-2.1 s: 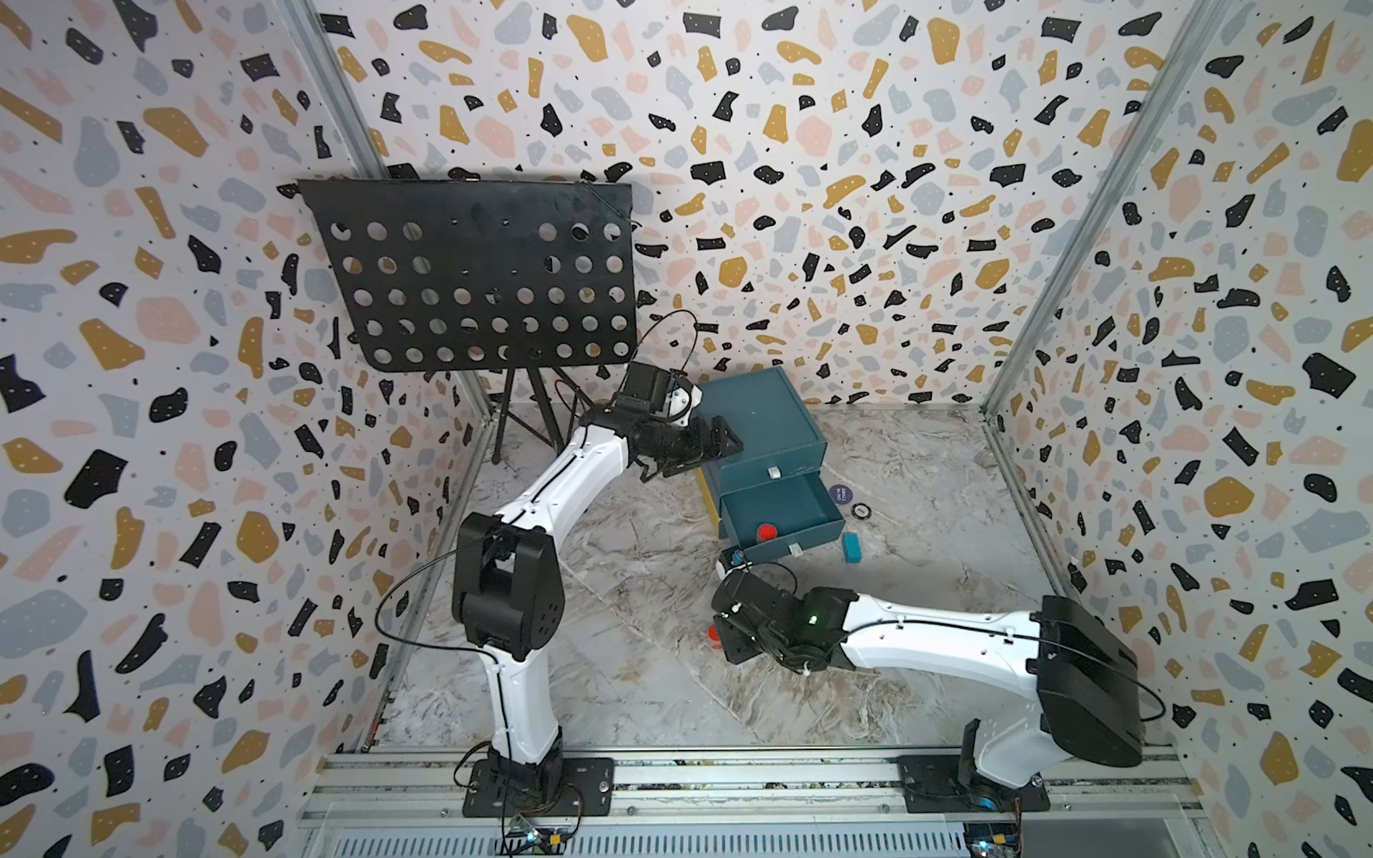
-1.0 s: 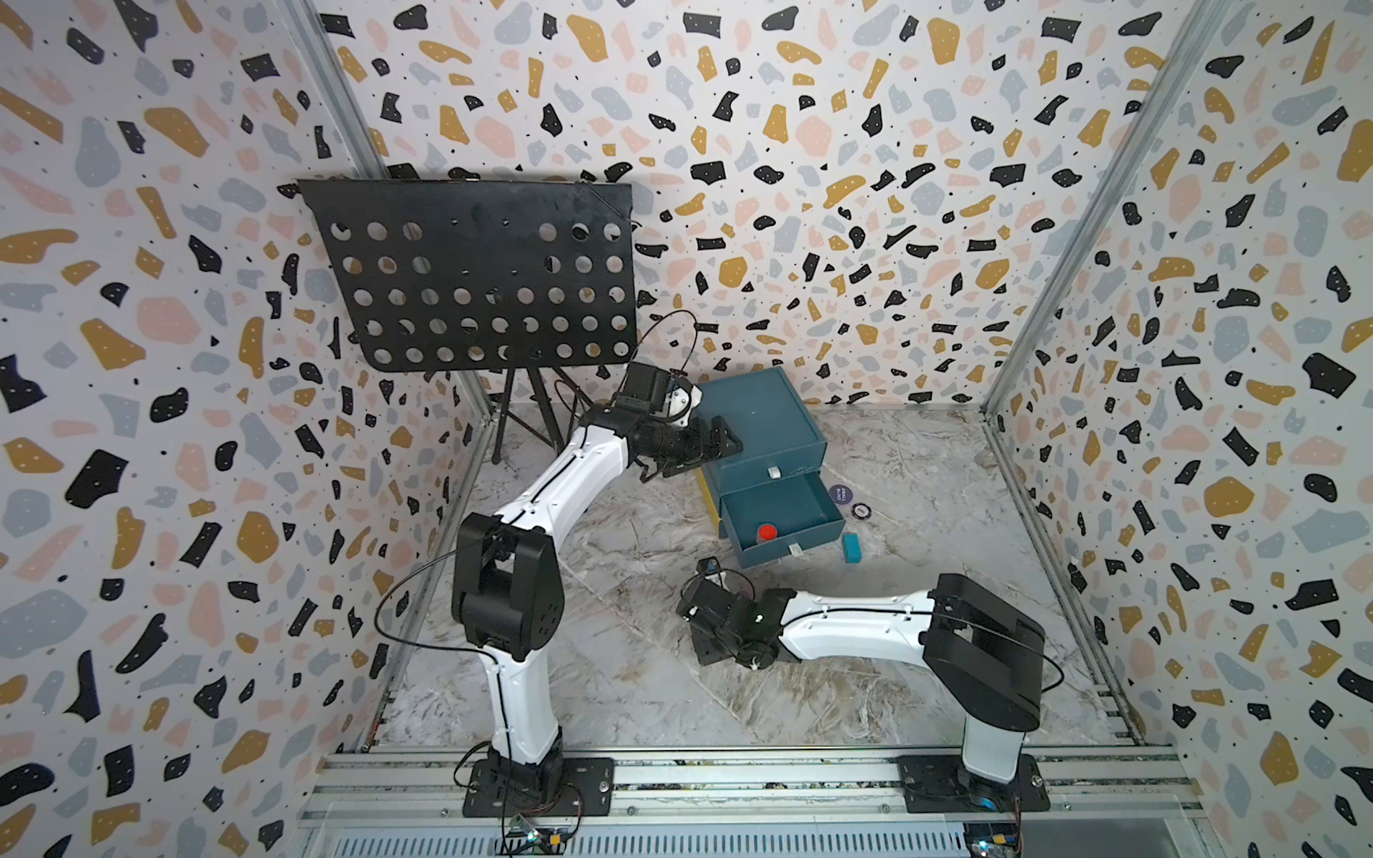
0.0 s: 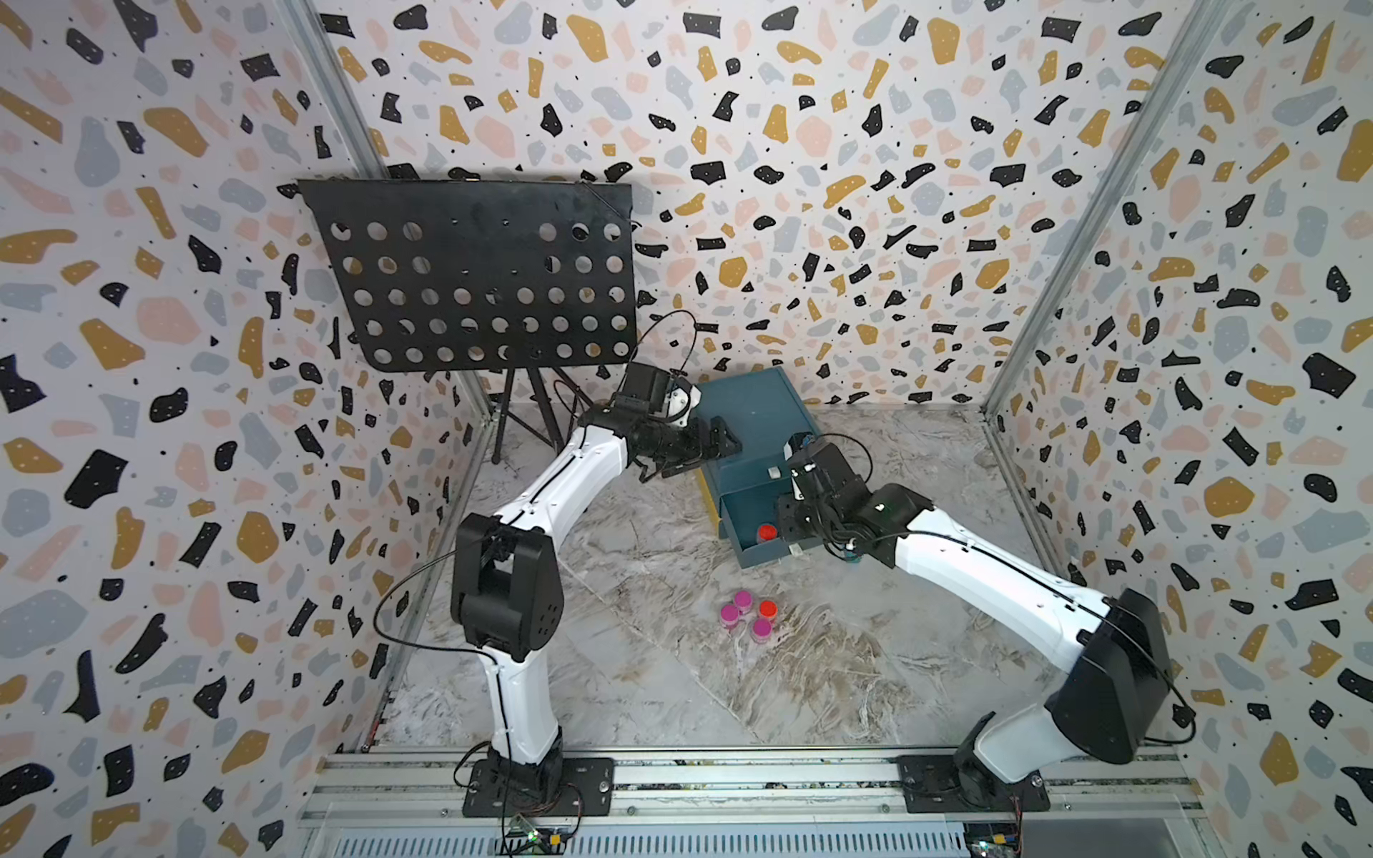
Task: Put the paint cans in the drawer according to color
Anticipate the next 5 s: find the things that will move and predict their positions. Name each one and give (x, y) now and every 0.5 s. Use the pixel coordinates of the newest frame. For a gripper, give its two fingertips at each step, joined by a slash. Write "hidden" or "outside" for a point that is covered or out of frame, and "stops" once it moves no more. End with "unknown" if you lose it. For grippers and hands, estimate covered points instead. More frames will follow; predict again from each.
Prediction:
robot's right gripper: (776, 510)/(794, 507) (766, 518)/(797, 513) (818, 554)/(849, 551) (782, 608)/(812, 608) (760, 604)/(789, 606) (752, 599)/(777, 601) (777, 598)/(788, 599) (788, 612)/(814, 613) (771, 610)/(801, 612) (754, 607)/(784, 608) (759, 610)/(780, 611)

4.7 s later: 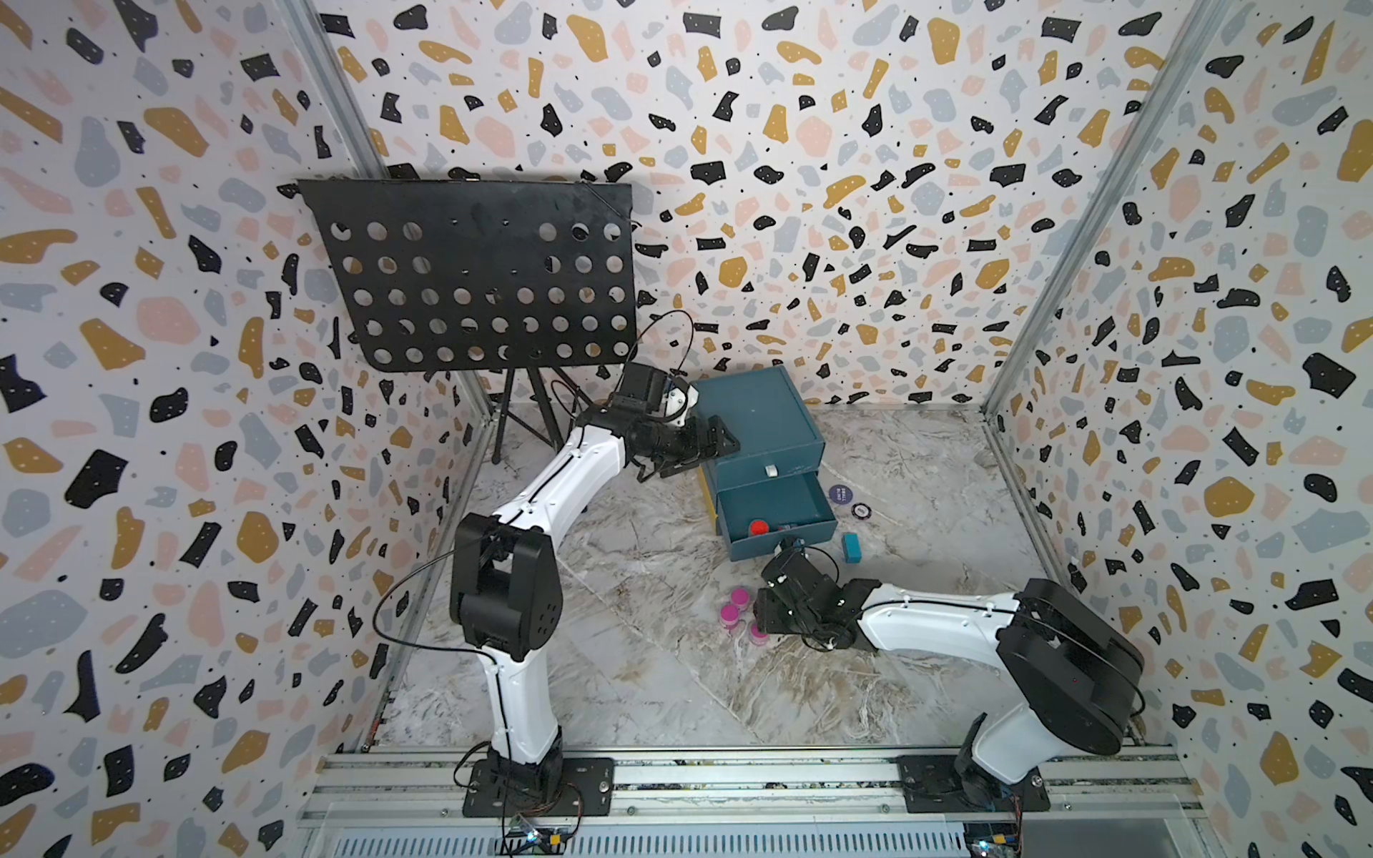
teal drawer: (775, 515) (775, 515) (775, 515) (775, 515) (775, 515) (775, 515) (769, 498) (762, 478) (759, 468) stops
robot's right gripper: (754, 609)/(783, 611) (769, 609)/(786, 609) (792, 526)/(811, 524) (781, 504)/(798, 503) (800, 512)/(828, 511) (820, 541)/(821, 541) (784, 522)/(786, 522) (766, 488)/(771, 490) (773, 519)/(785, 526) (766, 493)/(777, 500) (772, 517)/(786, 525)

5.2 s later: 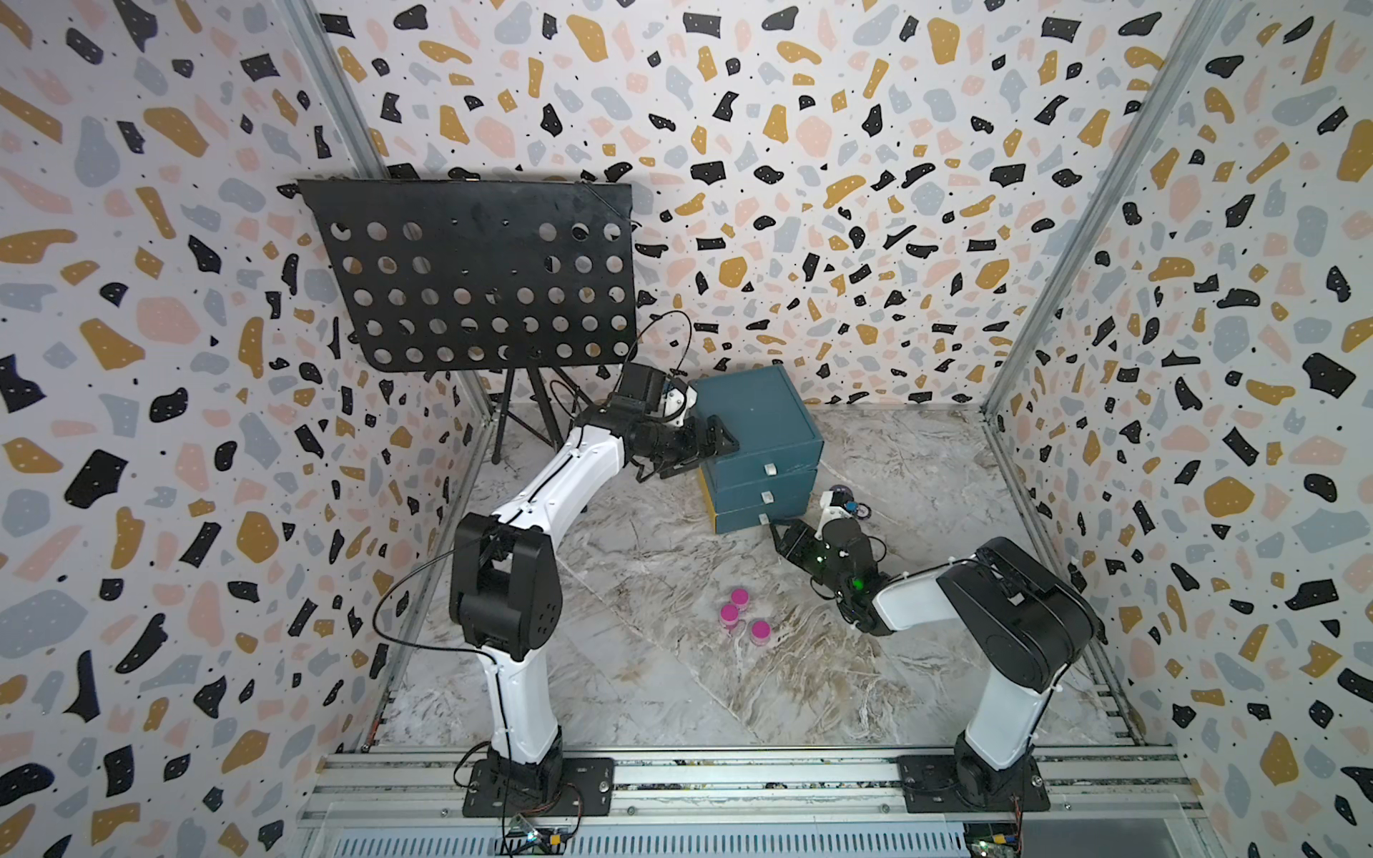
teal drawer: (755, 489) (755, 489) (755, 489) (764, 508) (771, 526) stops
robot's right gripper: (773, 522)/(787, 531) (760, 522)/(773, 531) (762, 519)/(762, 519) (775, 539)/(776, 540) (767, 563)/(787, 567) (755, 613)/(781, 610) (745, 620)/(771, 616) (753, 625)/(774, 620) (764, 618)/(790, 612) (769, 635)/(800, 628) (780, 637)/(796, 634)

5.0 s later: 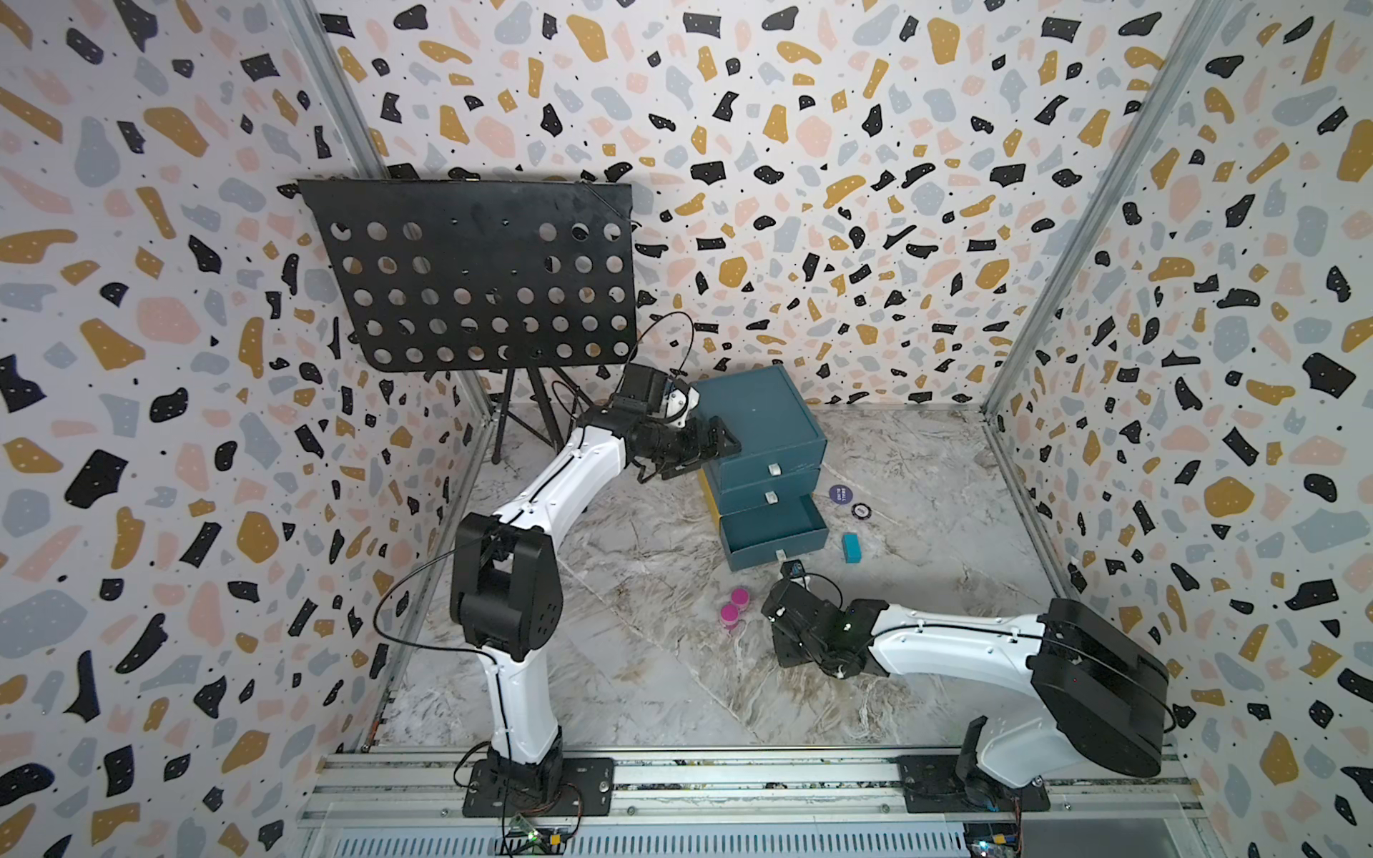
robot's right gripper: (781, 636)/(797, 633) (766, 532)/(783, 532) (735, 527)/(758, 526) (743, 531)/(771, 529) (741, 597)/(769, 591) (726, 613)/(754, 608) (711, 616)/(739, 611) (726, 605)/(742, 602) (770, 534)/(787, 533) (752, 521)/(781, 522) (737, 559)/(770, 556)

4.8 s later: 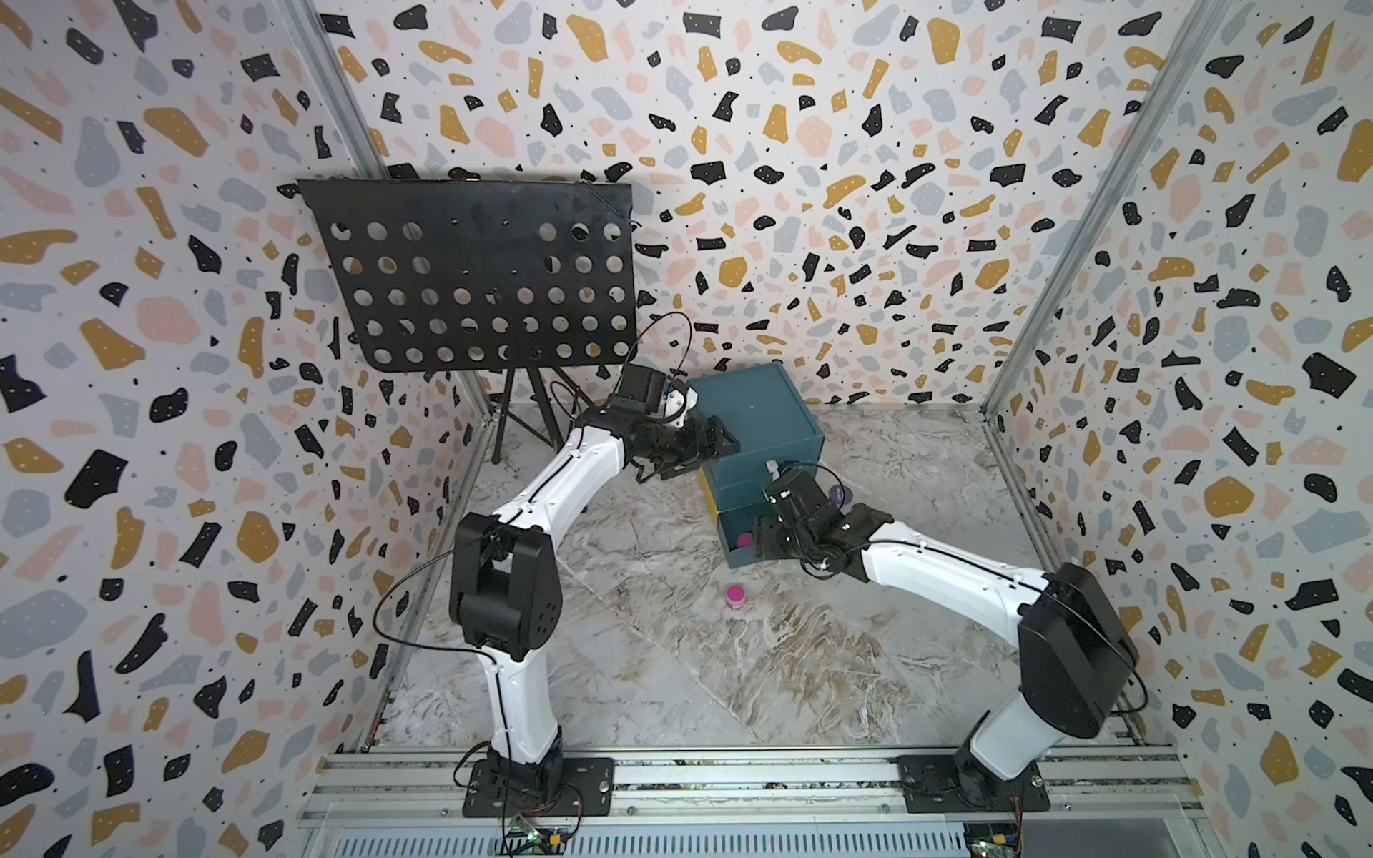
magenta paint can: (744, 541) hidden hidden hidden (740, 538) (738, 538) (736, 534) (729, 515) hidden hidden hidden
magenta paint can: (734, 594) hidden hidden hidden hidden (793, 520) (798, 517) hidden hidden hidden hidden
teal drawer: (770, 526) (770, 526) (770, 526) (770, 525) (768, 523) (768, 523) (766, 518) (757, 494) stops
robot's left gripper: (701, 465)/(740, 448) (701, 465)/(740, 448) (701, 465)/(740, 448) (701, 465)/(740, 448) (700, 463)/(739, 446) (700, 464)/(739, 446) (700, 464)/(739, 447) (701, 464)/(740, 447) (702, 462)/(741, 446) (643, 455)/(694, 454) (533, 544)/(592, 535)
robot's right gripper: (751, 535)/(785, 534) (726, 590)/(759, 586) (728, 593)/(742, 591) (753, 525)/(770, 524) (739, 513)/(768, 514) (802, 553)/(807, 553) (782, 541)/(783, 542) (767, 514)/(767, 514) (763, 507)/(780, 517) (844, 513)/(902, 516) (902, 530)/(963, 527)

